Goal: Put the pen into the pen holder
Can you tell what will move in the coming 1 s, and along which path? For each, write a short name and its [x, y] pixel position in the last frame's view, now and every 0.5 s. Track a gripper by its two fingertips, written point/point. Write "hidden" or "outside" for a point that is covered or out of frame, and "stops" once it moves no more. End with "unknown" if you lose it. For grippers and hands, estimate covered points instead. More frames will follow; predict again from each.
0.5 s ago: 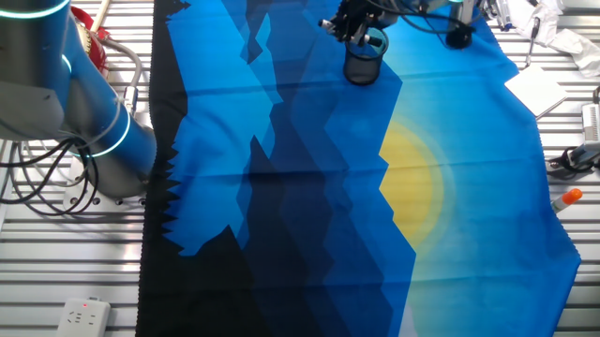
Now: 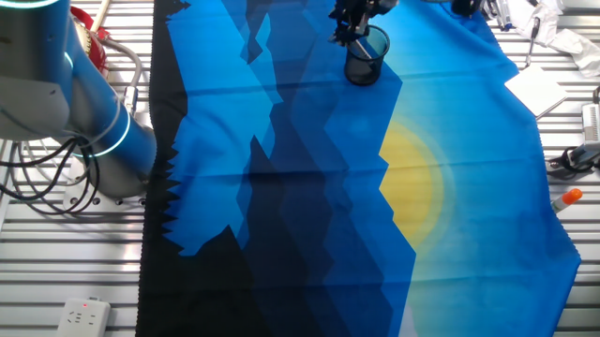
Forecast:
gripper: [331, 32]/[330, 43] [335, 17]/[337, 43] [367, 22]/[372, 44]

